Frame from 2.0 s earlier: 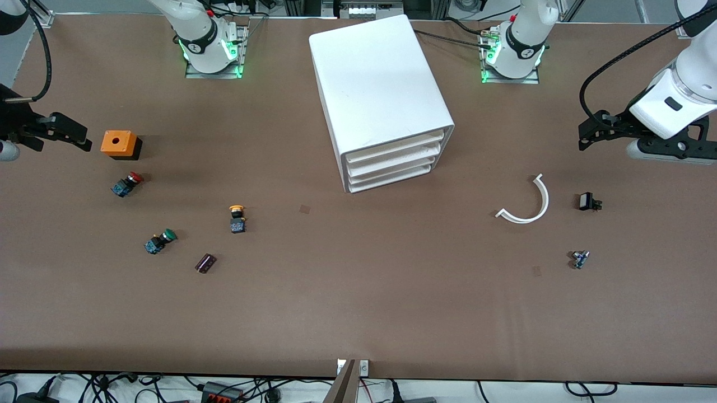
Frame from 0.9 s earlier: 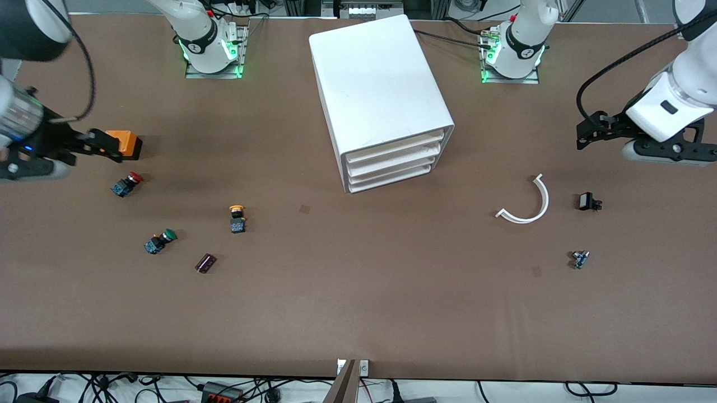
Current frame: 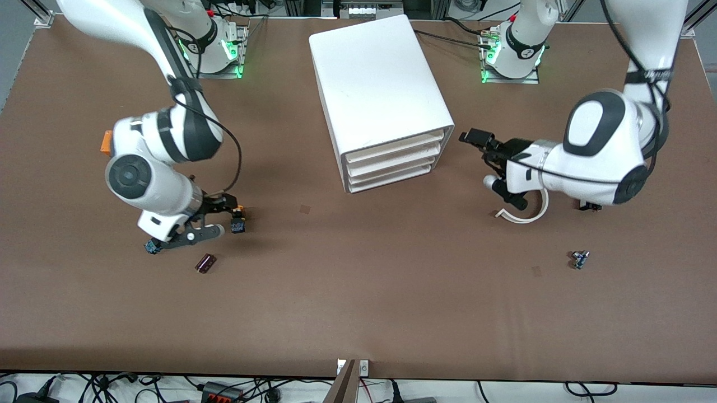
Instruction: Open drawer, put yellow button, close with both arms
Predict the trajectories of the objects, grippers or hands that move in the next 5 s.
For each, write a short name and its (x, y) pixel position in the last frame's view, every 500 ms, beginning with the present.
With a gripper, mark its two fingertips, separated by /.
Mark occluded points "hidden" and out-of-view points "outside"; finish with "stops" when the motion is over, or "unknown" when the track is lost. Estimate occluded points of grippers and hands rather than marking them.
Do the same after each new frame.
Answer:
yellow push button: (237, 218) (237, 218) (237, 218) (237, 218) (233, 221) (235, 227) (273, 220) (349, 197) (391, 182) (400, 177) (400, 176)
white top drawer: (383, 96) (383, 96) (383, 96) (383, 96) (388, 114) (396, 144) (398, 150) stops
robot's left gripper: (461, 137)/(482, 154) (436, 147)/(445, 164) (425, 137)/(428, 150) (420, 137)/(421, 142) (425, 155)/(425, 158) (439, 185)/(439, 189) (454, 194)/(460, 210) (482, 189)/(503, 204) (544, 183)/(579, 196) (553, 201)/(589, 213) (553, 203)/(588, 214)
robot's right gripper: (195, 219)/(229, 210) (215, 225)/(245, 219) (220, 226)/(250, 222) (225, 226)/(248, 223) (227, 228)/(239, 226) (220, 241)/(235, 238) (260, 234)/(276, 229) (346, 203)/(362, 197) (385, 192)/(401, 186) (395, 185)/(409, 180) (388, 184)/(415, 174)

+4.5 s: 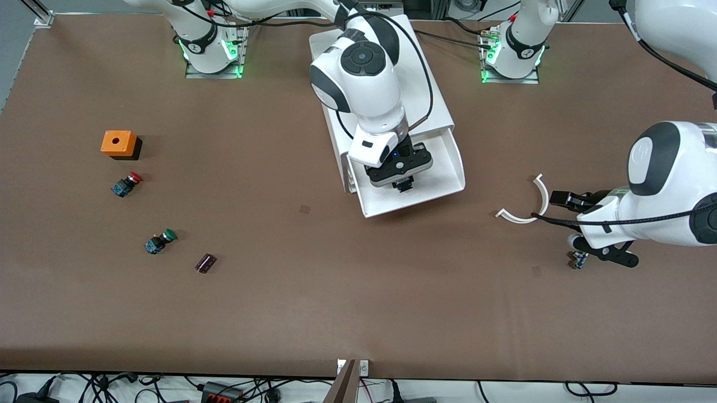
yellow push button: (400, 177) (400, 176) (400, 176) (400, 176) (398, 173) (395, 169) (391, 163) (385, 154) (382, 149) hidden hidden
white top drawer: (398, 150) (398, 150) (398, 150) (398, 150) (396, 147) (394, 144) (391, 134) (387, 121) (385, 109) (383, 98) (383, 98)
robot's left gripper: (553, 201)/(589, 213) (553, 203)/(588, 214) (542, 209)/(579, 212) (484, 225)/(519, 219) (434, 224)/(468, 218) (405, 212)/(438, 206) (393, 182)/(426, 177) (386, 161)/(419, 158) (385, 158)/(418, 155) (437, 190)/(472, 181) (517, 199)/(558, 196)
robot's right gripper: (395, 185)/(410, 180) (389, 184)/(414, 175) (370, 192)/(407, 183) (290, 219)/(330, 217) (184, 232)/(224, 235) (108, 218)/(147, 224) (44, 192)/(86, 199) (21, 169)/(66, 175) (36, 157)/(80, 160) (43, 143)/(86, 145) (44, 141)/(86, 144)

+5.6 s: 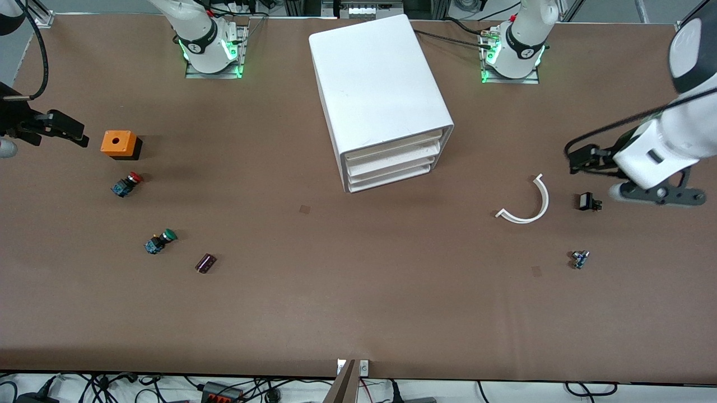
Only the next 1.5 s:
robot's left gripper: (572, 170)/(616, 174) (590, 158)/(635, 162) stops

